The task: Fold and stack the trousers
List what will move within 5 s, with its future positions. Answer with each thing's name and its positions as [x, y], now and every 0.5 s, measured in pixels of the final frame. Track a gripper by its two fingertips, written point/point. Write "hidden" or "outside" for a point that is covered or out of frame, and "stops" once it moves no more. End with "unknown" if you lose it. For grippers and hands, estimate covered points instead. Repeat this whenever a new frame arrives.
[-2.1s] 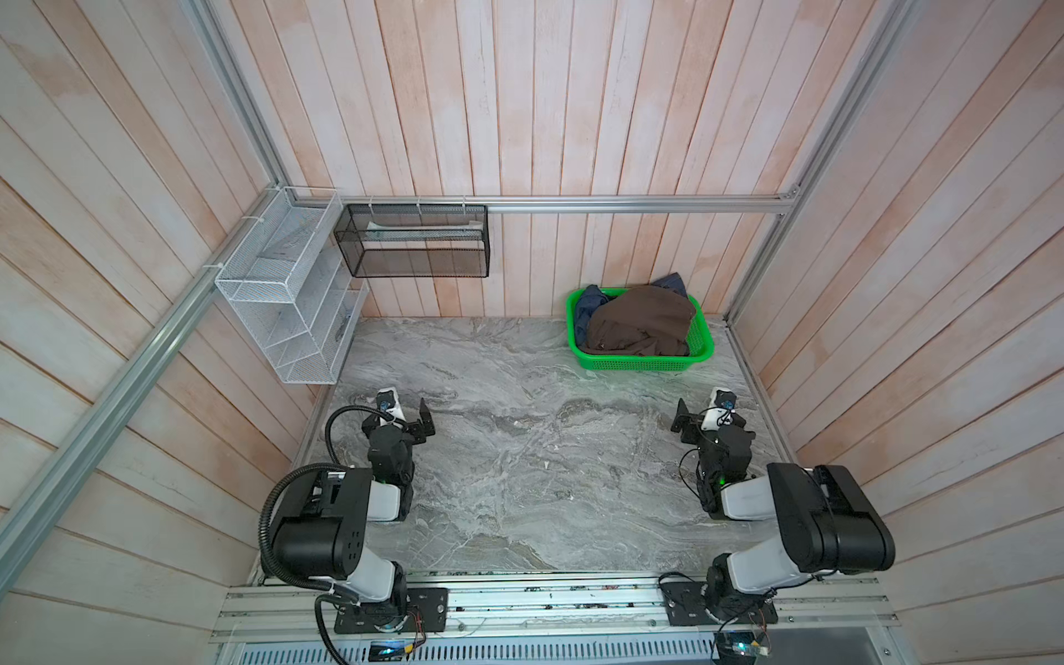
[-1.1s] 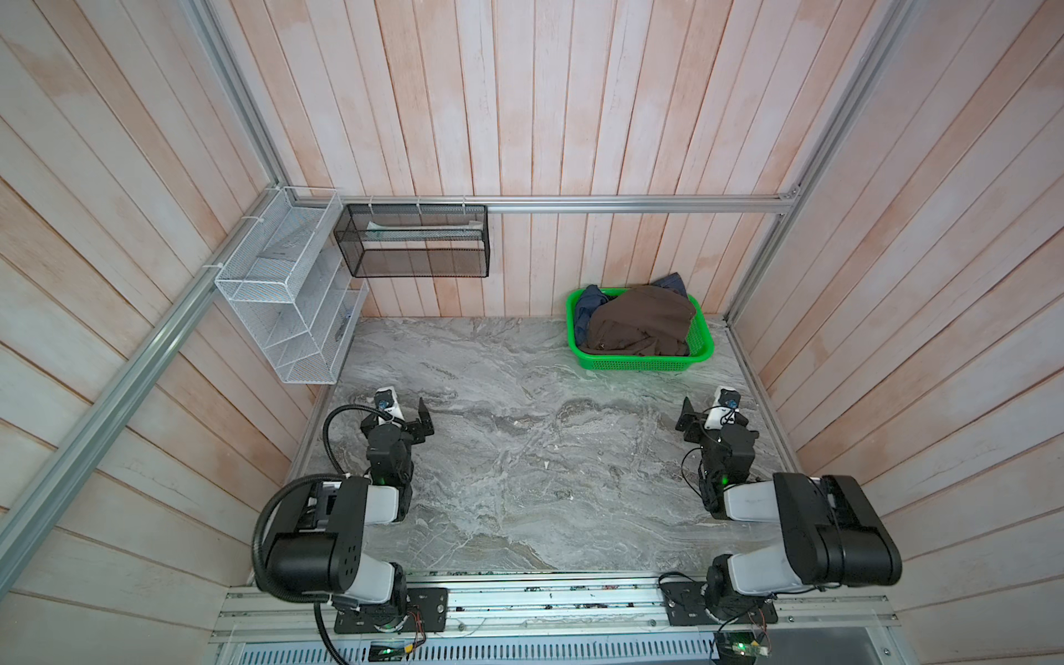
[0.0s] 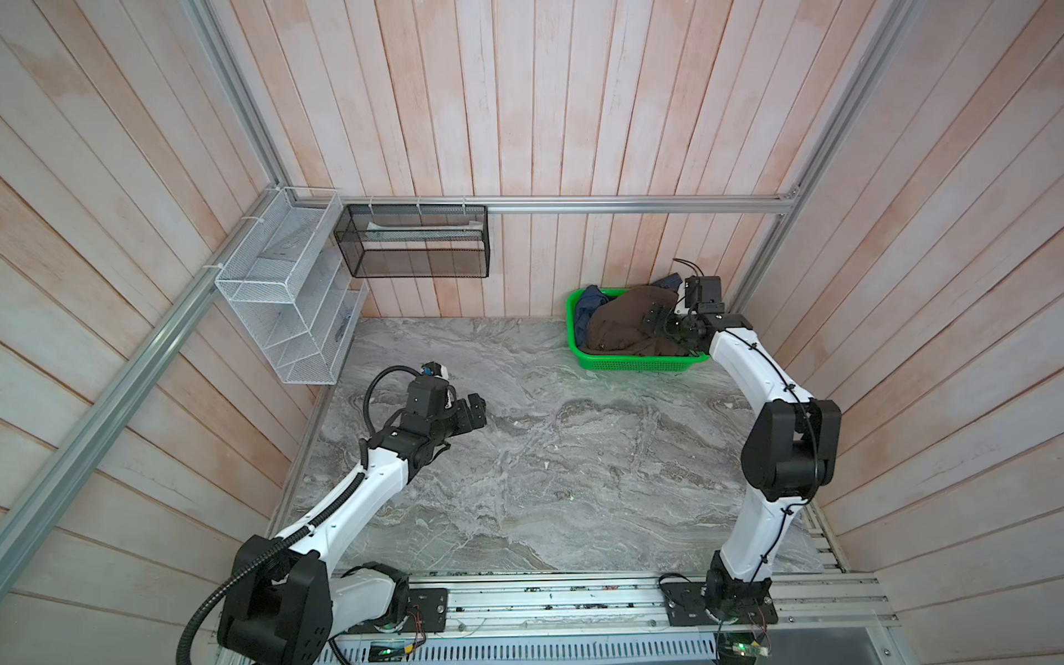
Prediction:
brown trousers: [642, 323] [641, 323] [637, 322] [633, 321] [628, 319] [628, 319] [634, 283] [630, 251] [626, 240] [628, 234] [621, 279]
robot's left gripper: [447, 413]/[484, 403] [448, 414]/[485, 404] [449, 413]/[486, 403] [449, 414]/[486, 404] [449, 413]/[486, 404] [449, 412]/[486, 404] [441, 404]/[480, 395] [435, 402]/[475, 393] [418, 397]/[458, 385] [411, 396]/[450, 382] [409, 398]/[448, 384]
robot's right gripper: [642, 319]/[675, 332] [636, 316]/[661, 339] [634, 309]/[653, 338] [623, 315]/[635, 338] [618, 315]/[628, 339] [622, 324]/[623, 328] [633, 259]/[635, 264] [642, 216]/[645, 221] [618, 198]/[620, 199] [665, 198]/[661, 196] [638, 213]/[635, 213]

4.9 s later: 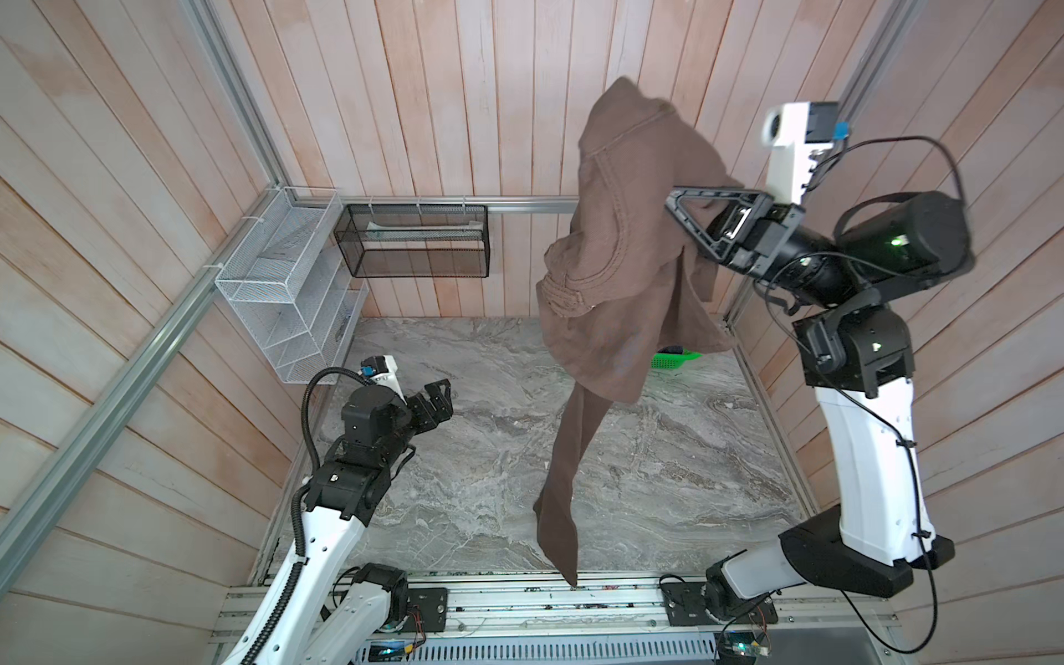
brown trousers: [628, 261] [577, 399] [600, 456] [602, 457] [603, 457] [604, 457] [605, 457] [622, 452] [638, 450] stops
robot's left gripper: [409, 398]/[448, 383] [412, 402]/[451, 388] [422, 406]/[459, 392] [482, 433]/[518, 430] [483, 470]/[516, 461] [462, 473]/[495, 459] [452, 481]/[486, 466] [491, 482]/[526, 475] [561, 467]/[596, 466] [593, 475]/[619, 475] [562, 453]/[563, 453]
robot's right gripper: [661, 195]/[658, 194] [569, 327]/[571, 329] [596, 381]/[625, 393] [623, 384]/[657, 393] [579, 438]/[609, 434] [528, 443]/[560, 434] [547, 441]/[549, 441] [629, 376]/[630, 377] [712, 377]/[712, 378] stops

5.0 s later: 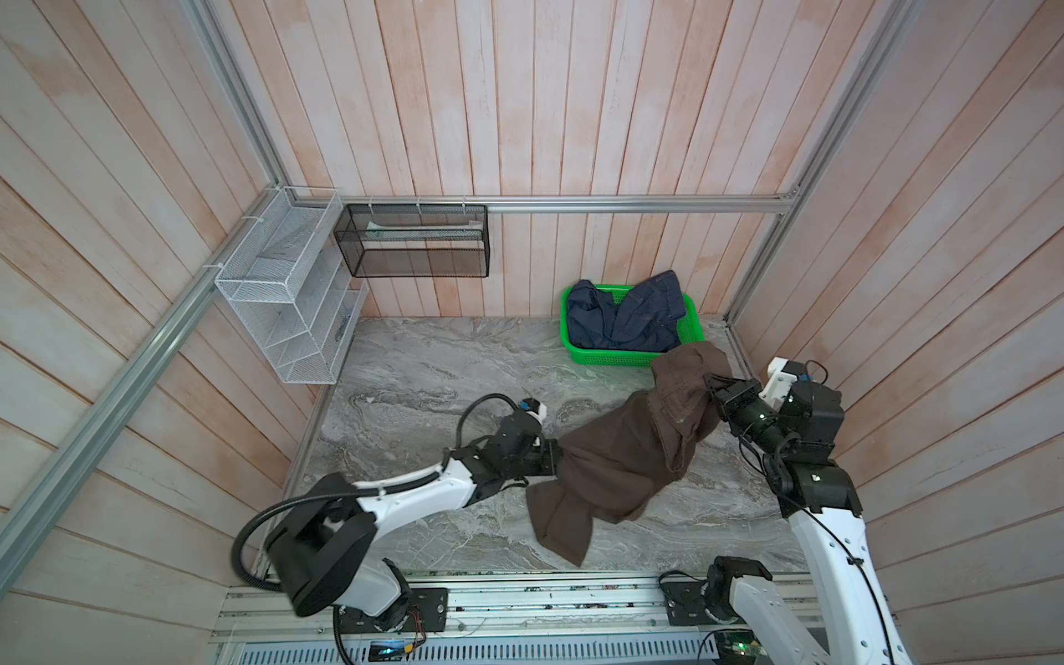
brown trousers: [633, 451] [559, 432] [549, 456] [549, 456] [549, 456] [549, 456] [549, 453] [554, 449] [572, 443] [578, 440] [574, 431]
robot's left gripper: [562, 453]/[562, 453] [409, 403]/[410, 403] [423, 428]/[423, 428] [411, 433]/[437, 426] [410, 438]/[438, 428] [413, 439]/[440, 429] [416, 439]/[443, 430] [440, 459]/[466, 448] [452, 475]/[475, 460] [463, 468]/[464, 467] [373, 405]/[373, 404]
robot's right gripper: [708, 376]/[708, 377] [692, 392]/[692, 394] [701, 426]/[698, 439] [678, 418]/[691, 446] [623, 505]/[650, 527] [624, 508]/[643, 526] [643, 498]/[643, 498] [687, 420]/[687, 421] [732, 393]/[732, 394] [731, 391]/[731, 392] [744, 380]/[744, 381]

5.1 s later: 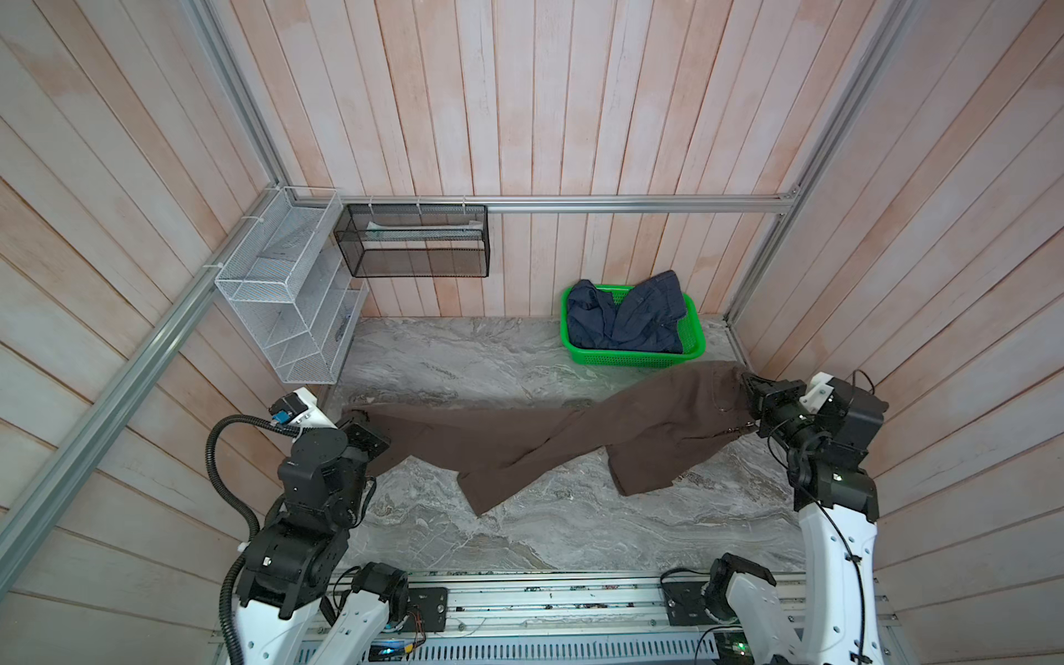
robot's left gripper: [361, 407]/[362, 407] [331, 391]/[331, 390] [397, 418]/[422, 406] [417, 475]/[441, 457] [433, 483]/[452, 456] [443, 460]/[453, 436] [454, 441]/[454, 440] [410, 403]/[411, 402] [373, 411]/[374, 410] [414, 390]/[416, 389] [436, 380]/[437, 379]
robot's right gripper: [747, 375]/[747, 376] [758, 371]/[758, 371] [745, 386]/[744, 387] [743, 385]/[743, 386] [741, 384]/[741, 385] [739, 382]/[738, 383] [738, 382]/[738, 383] [737, 381]/[737, 382] [744, 379]/[744, 379] [731, 395]/[731, 396] [722, 394]/[722, 395]

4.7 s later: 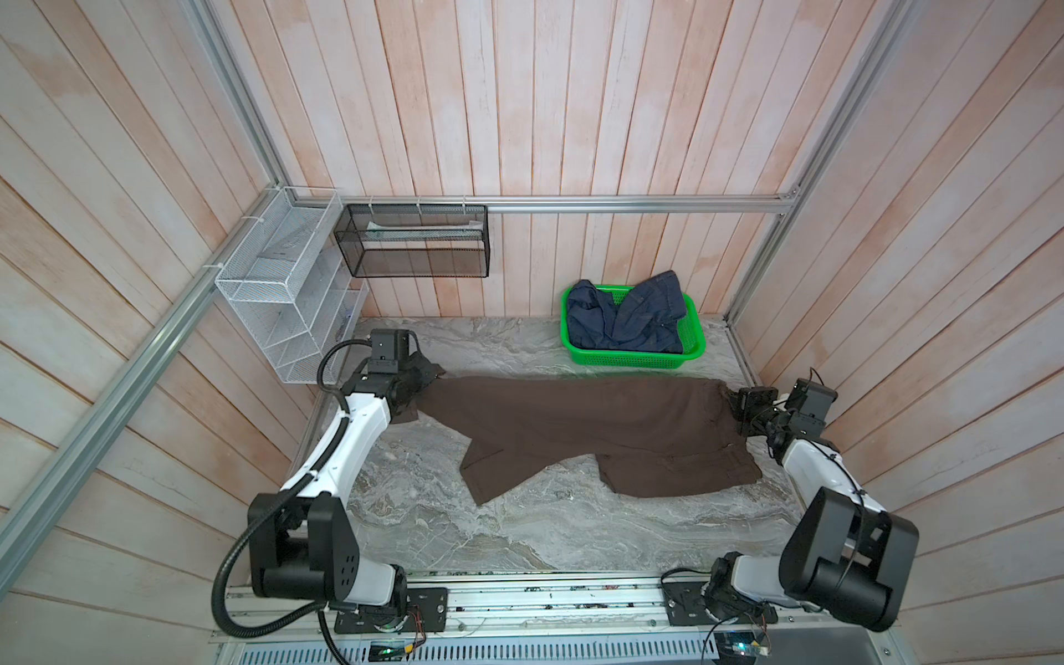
brown trousers: [585, 427] [585, 429] [580, 417] [578, 414] [578, 414] [580, 413] [571, 420] [550, 432] [540, 436] [553, 425] [556, 417]
robot's left gripper: [423, 373]/[424, 372] [438, 376]/[439, 375] [432, 356]/[446, 346] [432, 391]/[455, 378] [463, 478]/[486, 466] [488, 464]/[488, 464] [459, 394]/[460, 393] [441, 394]/[442, 394] [427, 394]/[428, 394] [377, 387]/[378, 387] [330, 404]/[331, 403]
robot's right gripper: [729, 394]/[729, 394] [720, 394]/[720, 395] [722, 357]/[723, 377] [699, 354]/[709, 374] [674, 402]/[687, 421] [674, 405]/[687, 423] [684, 412]/[697, 430] [682, 436]/[698, 456] [655, 455]/[667, 468] [733, 423]/[734, 425] [744, 431]/[744, 433]

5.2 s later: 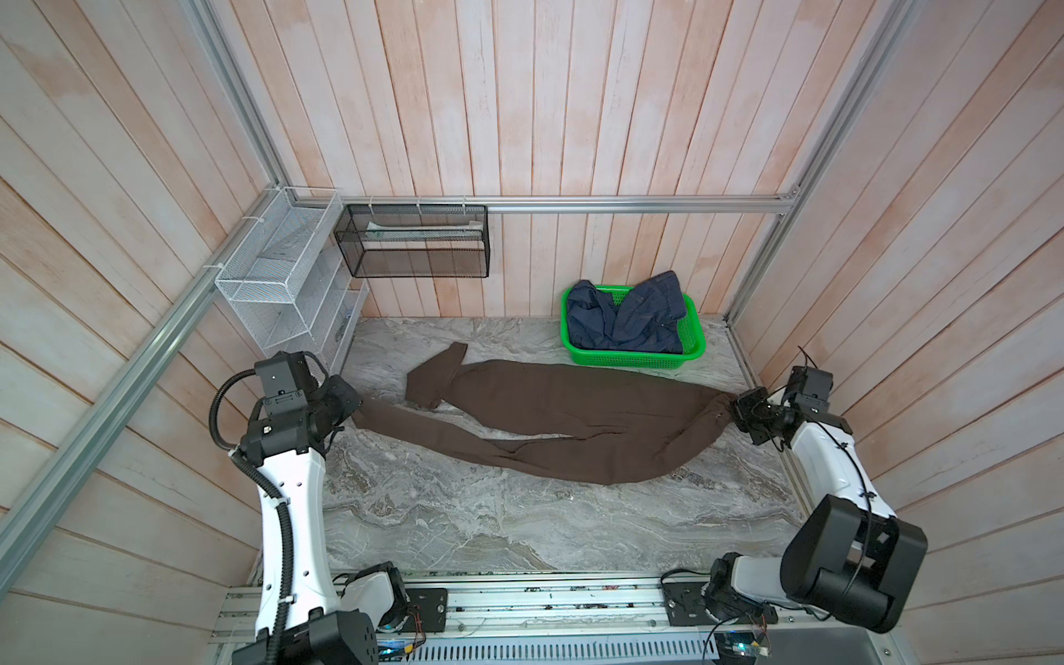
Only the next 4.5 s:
robot's left gripper: [344, 397]/[345, 397] [357, 374]/[358, 373] [362, 374]/[362, 373] [357, 380]/[374, 363] [352, 377]/[371, 360] [355, 385]/[374, 368] [357, 391]/[376, 374] [364, 429]/[381, 409] [381, 457]/[391, 438] [384, 454]/[392, 437]
robot's right gripper: [728, 408]/[729, 410] [692, 369]/[694, 373] [695, 357]/[708, 377] [707, 396]/[712, 409] [707, 385]/[712, 396] [695, 384]/[700, 393] [694, 380]/[695, 380] [719, 368]/[720, 369] [715, 377]/[715, 377] [712, 376]/[712, 377]

